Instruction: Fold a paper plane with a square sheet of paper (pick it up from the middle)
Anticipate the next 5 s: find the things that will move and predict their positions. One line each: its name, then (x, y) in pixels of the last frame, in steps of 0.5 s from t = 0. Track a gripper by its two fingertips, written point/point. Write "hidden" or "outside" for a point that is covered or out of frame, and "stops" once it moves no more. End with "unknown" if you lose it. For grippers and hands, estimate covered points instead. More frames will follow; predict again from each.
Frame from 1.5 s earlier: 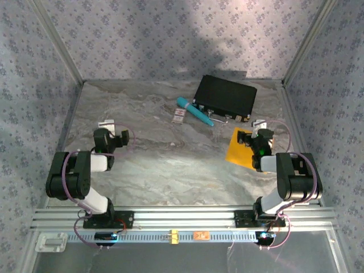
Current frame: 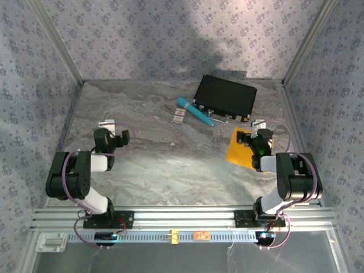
orange square paper sheet: (250, 150) (250, 150) (250, 150) (249, 150) (249, 150) (243, 151) (222, 155) (219, 155) (219, 155) (219, 155) (213, 155)
robot's left gripper: (105, 132)/(124, 130) (99, 127)/(119, 124) (91, 132)/(108, 120) (127, 143)/(142, 133) (150, 147)/(166, 142) (146, 143)/(163, 138) (146, 144)/(162, 140) (144, 147)/(161, 144) (141, 149)/(158, 147) stops
robot's right gripper: (241, 131)/(261, 131) (244, 123)/(264, 124) (246, 123)/(263, 132) (238, 138)/(253, 149) (234, 140)/(249, 151) (228, 141)/(243, 152) (203, 148)/(218, 157) (191, 129)/(207, 136) (187, 128)/(205, 134) (214, 152)/(231, 159) (205, 154)/(221, 160)

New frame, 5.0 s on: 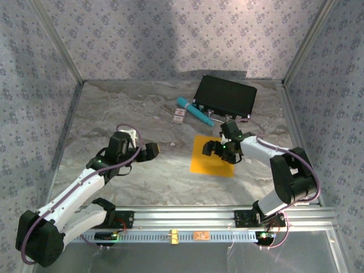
orange square paper sheet: (213, 155) (204, 156) (194, 157) (186, 158) (184, 159) (184, 159) (184, 159) (184, 159) (184, 159) (177, 160) (177, 160)
robot's left gripper: (140, 151)/(157, 148) (135, 149)/(151, 144) (139, 150)/(155, 143) (143, 149)/(159, 143) (144, 147)/(160, 142) (153, 147)/(167, 144) (171, 153)/(185, 152) (174, 157)/(189, 156) (174, 158)/(189, 158) (168, 159)/(183, 158) (169, 159)/(184, 158)
robot's right gripper: (205, 154)/(222, 160) (184, 157)/(200, 162) (188, 150)/(203, 157) (184, 148)/(198, 157) (181, 150)/(196, 156) (194, 141)/(210, 147) (217, 142)/(233, 152) (218, 145)/(235, 155) (215, 148)/(231, 157) (211, 147)/(227, 156) (209, 148)/(225, 156)

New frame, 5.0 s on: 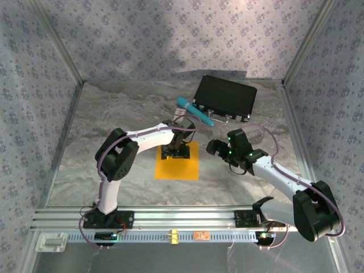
orange square paper sheet: (177, 160) (177, 160) (177, 160) (177, 160) (177, 160) (177, 160) (176, 159) (183, 151) (192, 149) (196, 153) (197, 157)
robot's left gripper: (169, 159)/(184, 158) (170, 159)/(185, 158) (169, 159)/(184, 158) (169, 159)/(184, 158) (170, 159)/(184, 159) (170, 158)/(183, 158) (171, 158)/(177, 158) (176, 148)/(182, 147) (187, 147)/(192, 145) (191, 152)/(196, 149) (189, 156)/(194, 153)
robot's right gripper: (209, 148)/(225, 156) (209, 149)/(225, 157) (209, 149)/(225, 157) (209, 149)/(225, 157) (211, 149)/(228, 158) (211, 149)/(228, 158) (213, 148)/(230, 156) (217, 143)/(236, 151) (217, 139)/(230, 150) (212, 140)/(224, 149) (210, 141)/(222, 151)

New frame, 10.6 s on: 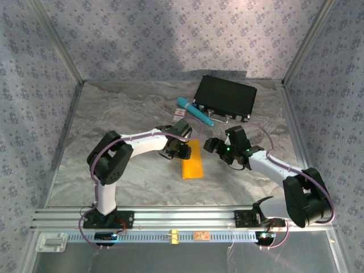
robot's left gripper: (178, 155)/(187, 156) (178, 155)/(187, 156) (178, 155)/(186, 156) (178, 155)/(187, 156) (178, 155)/(187, 156) (178, 155)/(187, 156) (178, 155)/(187, 156) (178, 155)/(187, 156) (179, 154)/(188, 156) (177, 138)/(180, 138) (188, 148)/(188, 148)
robot's right gripper: (205, 147)/(218, 155) (206, 147)/(217, 154) (206, 147)/(216, 154) (205, 147)/(214, 153) (205, 147)/(214, 153) (205, 148)/(213, 153) (201, 155)/(201, 155) (194, 156)/(194, 156) stops

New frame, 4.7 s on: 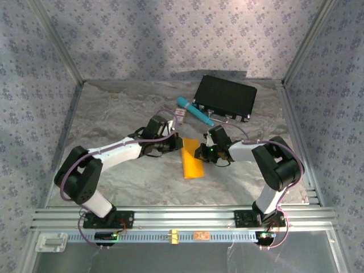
robot's left gripper: (183, 145)/(183, 145) (189, 149)/(189, 149) (186, 156)/(186, 155) (183, 159)/(183, 159) (187, 156)/(187, 156) (184, 163)/(184, 163) (186, 161)/(186, 160) (185, 165)/(185, 165) (186, 165)/(186, 165) (185, 169)/(185, 169) (184, 168)/(184, 168)

